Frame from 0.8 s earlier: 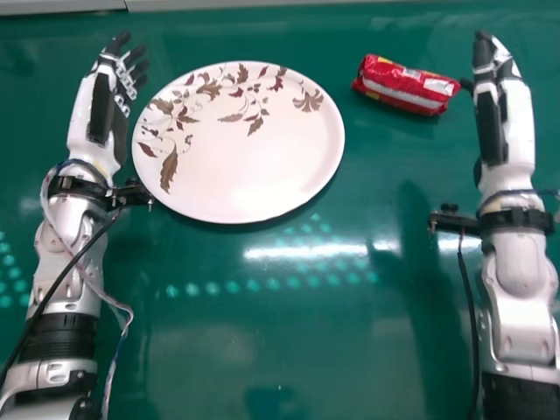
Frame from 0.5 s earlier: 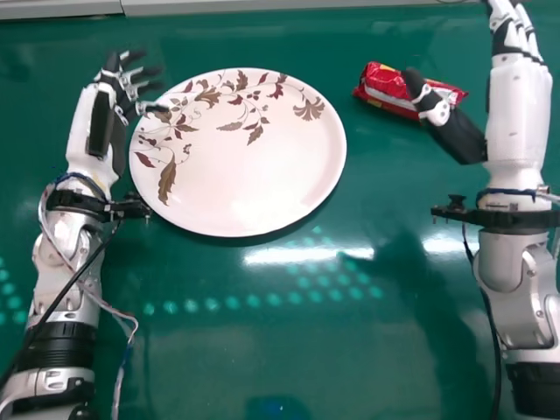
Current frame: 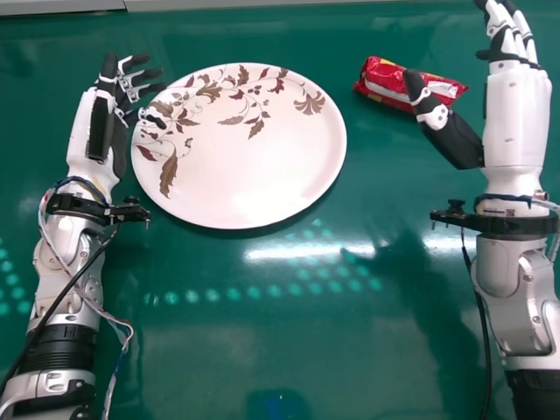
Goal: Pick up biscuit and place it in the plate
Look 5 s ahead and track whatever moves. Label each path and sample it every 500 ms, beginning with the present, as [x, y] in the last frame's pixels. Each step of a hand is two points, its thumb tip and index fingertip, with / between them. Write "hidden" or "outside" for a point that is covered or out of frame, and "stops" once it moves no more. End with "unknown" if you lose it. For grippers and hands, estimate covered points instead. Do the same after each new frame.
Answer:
left robot hand: [165, 126]/[148, 58] [150, 131]/[136, 52] [135, 135]/[125, 46] [123, 140]/[117, 44] [128, 143]/[126, 50] [130, 140]/[131, 49] [129, 139]/[131, 47] [128, 138]/[131, 46] [127, 137]/[129, 44] [121, 137]/[121, 42] [118, 140]/[118, 45]
right robot hand: [409, 73]/[478, 0] [428, 58]/[496, 0] [447, 43]/[514, 0] [452, 34]/[514, 4] [411, 52]/[453, 24] [404, 70]/[445, 47] [400, 81]/[439, 58] [395, 92]/[433, 70] [392, 103]/[429, 79] [397, 114]/[432, 82] [405, 115]/[426, 87]

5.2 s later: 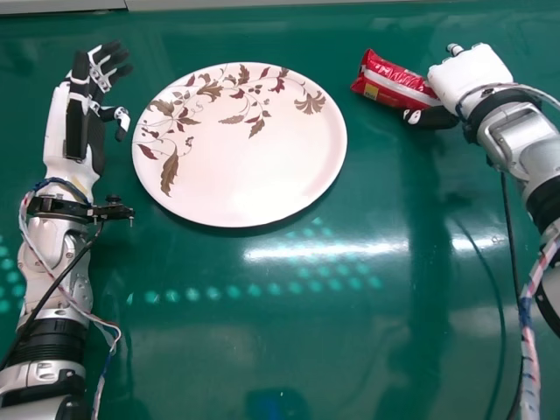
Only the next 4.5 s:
red biscuit packet: [403, 86] [392, 73] [415, 9] [282, 29] [235, 90] [244, 110] [250, 117] [253, 108] stops
left robot hand: [118, 139]/[119, 44] [122, 140]/[122, 46] [123, 146]/[123, 54] [130, 144]/[135, 54] [132, 140]/[137, 49] [132, 139]/[137, 48] [132, 138]/[135, 46] [134, 138]/[136, 45] [139, 136]/[143, 45] [146, 136]/[143, 38]
right robot hand: [403, 115]/[424, 87] [394, 105]/[418, 76] [395, 32]/[438, 3] [289, 65]/[317, 21] [242, 119]/[263, 79] [252, 134]/[269, 94] [258, 138]/[274, 99] [262, 134]/[270, 63] [298, 93]/[330, 31] [412, 32]/[428, 15]

